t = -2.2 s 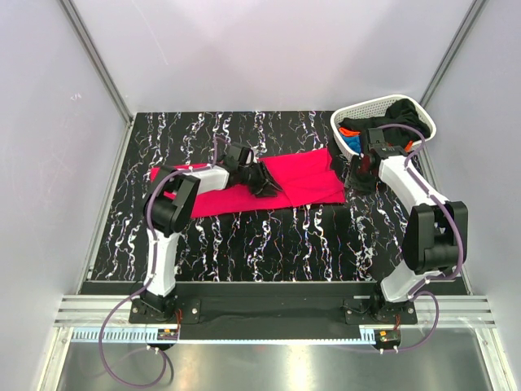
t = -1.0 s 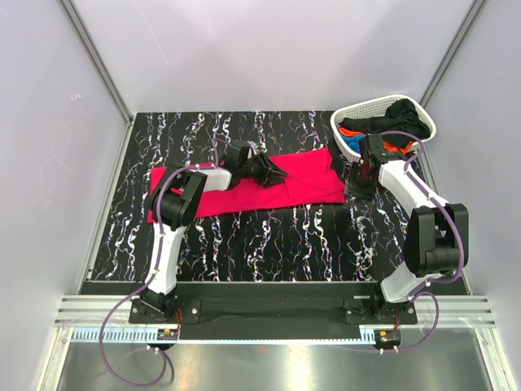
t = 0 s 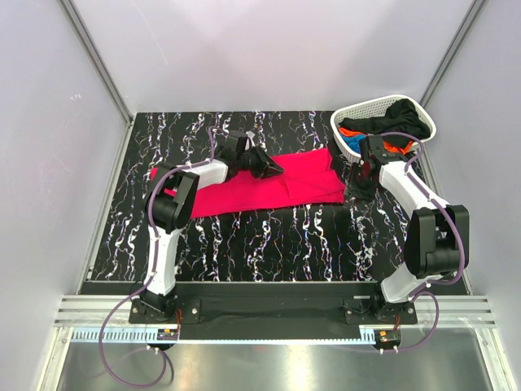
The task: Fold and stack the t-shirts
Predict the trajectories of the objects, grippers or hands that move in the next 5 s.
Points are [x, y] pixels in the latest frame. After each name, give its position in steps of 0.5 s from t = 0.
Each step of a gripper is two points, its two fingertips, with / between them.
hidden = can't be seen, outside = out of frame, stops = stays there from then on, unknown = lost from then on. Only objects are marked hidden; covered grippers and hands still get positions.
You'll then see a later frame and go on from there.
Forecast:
red t-shirt: [247, 186] [247, 186] [247, 186] [247, 186] [247, 186] [247, 186] [247, 186] [246, 186] [244, 193] [243, 208] [247, 210]
robot's left gripper: [282, 172]/[283, 170] [295, 179]/[296, 177] [286, 176]/[289, 175] [233, 179]/[241, 176] [198, 208]/[208, 204] [234, 203]/[245, 198] [234, 196]/[246, 191] [201, 210]/[212, 204] [208, 220]/[217, 212] [264, 243]/[274, 236] [250, 219]/[264, 211]
robot's right gripper: [345, 199]/[354, 202] [346, 201]/[354, 204] [344, 201]/[353, 204] [341, 195]/[358, 204] [313, 174]/[331, 184] [320, 176]/[338, 185] [320, 178]/[338, 188] [295, 188]/[311, 200] [289, 176]/[306, 185] [286, 153]/[304, 157] [294, 139]/[313, 144]

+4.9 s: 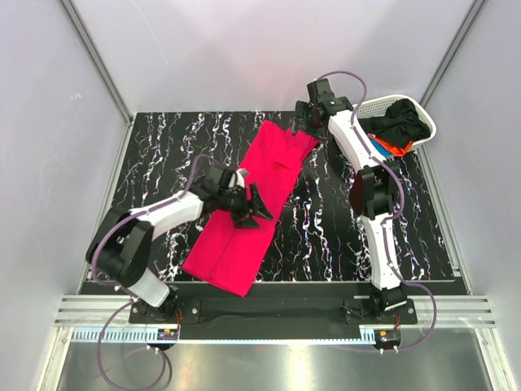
red t-shirt: [247, 210] [246, 210] [247, 210] [258, 208] [271, 206] [272, 205] [272, 205] [272, 205] [272, 205] [273, 205] [275, 203]
robot's left gripper: [259, 226]/[272, 218] [231, 237]/[247, 229] [236, 242]/[250, 232] [256, 239]/[268, 228] [267, 227]/[278, 218] [258, 219]/[270, 211] [254, 232]/[266, 224] stops
robot's right gripper: [294, 136]/[313, 139] [269, 154]/[289, 159] [267, 165]/[286, 170] [269, 149]/[289, 152] [288, 151]/[302, 153] [299, 148]/[306, 150] [290, 150]/[301, 152] [295, 155]/[302, 157] [300, 154]/[309, 155] [303, 139]/[303, 139] [314, 146]/[314, 146]

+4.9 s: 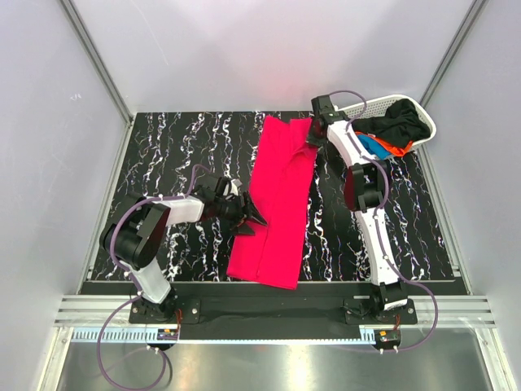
red t-shirt: [275, 203] [276, 203] [277, 203] [278, 203] [278, 201] [274, 201] [271, 202] [267, 203] [263, 203] stops
robot's left gripper: [255, 233]/[266, 224] [255, 233]/[266, 224] [258, 224]/[270, 215] [258, 237]/[268, 227] [261, 238]/[268, 225] [262, 237]/[269, 224] [260, 231]/[270, 220] [248, 227]/[258, 218] [241, 230]/[251, 220] [237, 228]/[249, 218] [229, 250]/[238, 240]
robot's right gripper: [311, 147]/[311, 147] [309, 143]/[312, 144] [299, 139]/[310, 142] [276, 175]/[291, 176] [256, 184]/[271, 182] [240, 188]/[255, 186] [263, 144]/[284, 144] [268, 152]/[285, 151] [243, 150]/[258, 150] [254, 130]/[274, 131] [292, 196]/[310, 199]

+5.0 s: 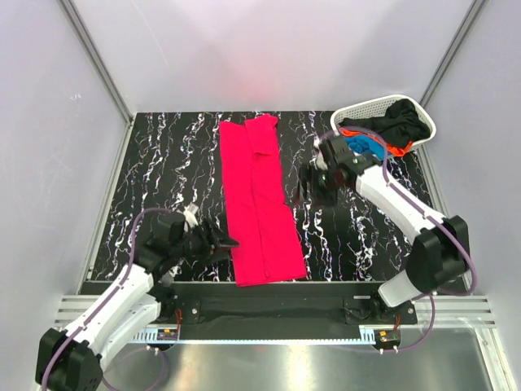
red t-shirt: [259, 202] [259, 202] [259, 202] [259, 202] [258, 193] [255, 180] [254, 172] stops
robot's left gripper: [229, 254]/[238, 243] [228, 282]/[240, 269] [234, 289]/[246, 280] [239, 283]/[242, 280] [248, 250]/[248, 250] [230, 194]/[230, 194] [227, 179]/[227, 179] [227, 176]/[227, 176] [215, 164]/[224, 156] [244, 205]/[249, 202] [233, 219]/[238, 216]
robot's right gripper: [294, 203]/[312, 206] [305, 259]/[315, 262] [300, 269]/[310, 273] [299, 273]/[304, 275] [293, 249]/[293, 249] [282, 190]/[282, 190] [279, 174]/[279, 174] [279, 168]/[279, 168] [278, 145]/[283, 151] [270, 193]/[273, 195] [289, 214]/[292, 215]

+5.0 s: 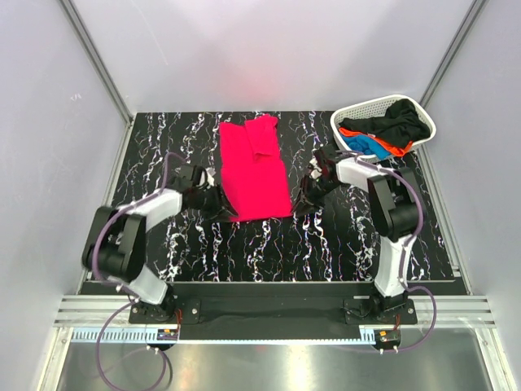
red t-shirt: [254, 170] [254, 170] [254, 170] [254, 170] [255, 176] [257, 199] [260, 215] [260, 209] [261, 199] [262, 189] [262, 184]
robot's left gripper: [230, 219]/[237, 215] [225, 243]/[233, 231] [228, 228]/[231, 215] [228, 220]/[229, 215] [228, 217]/[228, 217] [219, 239]/[219, 239] [213, 254]/[213, 254] [224, 202]/[224, 202] [232, 165]/[232, 165] [236, 153]/[236, 153] [222, 145]/[229, 137]
robot's right gripper: [292, 213]/[296, 215] [291, 215]/[300, 225] [287, 208]/[292, 215] [287, 208]/[288, 211] [289, 215]/[289, 215] [288, 246]/[288, 246] [286, 270]/[286, 270] [295, 222]/[295, 222] [298, 186]/[298, 186] [296, 173]/[296, 173] [304, 143]/[314, 149]

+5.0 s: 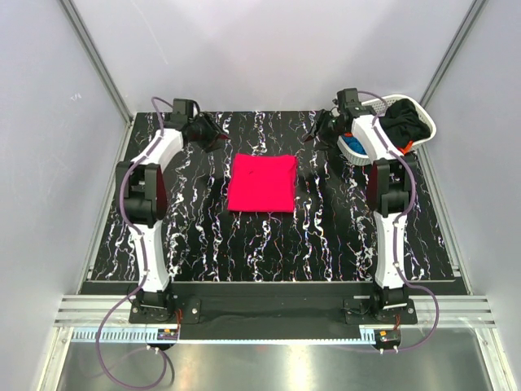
robot's left gripper: [223, 146]/[230, 138] [247, 154]/[251, 150] [237, 155]/[245, 149] [232, 161]/[241, 156] [237, 157]/[238, 157] [229, 155]/[229, 155] [228, 156]/[238, 149] [236, 162]/[244, 155] [241, 156]/[242, 155] stops
robot's right gripper: [303, 143]/[313, 149] [292, 166]/[294, 167] [293, 167]/[298, 170] [292, 163]/[296, 165] [293, 156]/[293, 156] [294, 150]/[294, 150] [293, 150]/[299, 154] [297, 151]/[308, 157] [299, 170]/[305, 174] [299, 165]/[307, 169] [295, 170]/[299, 173]

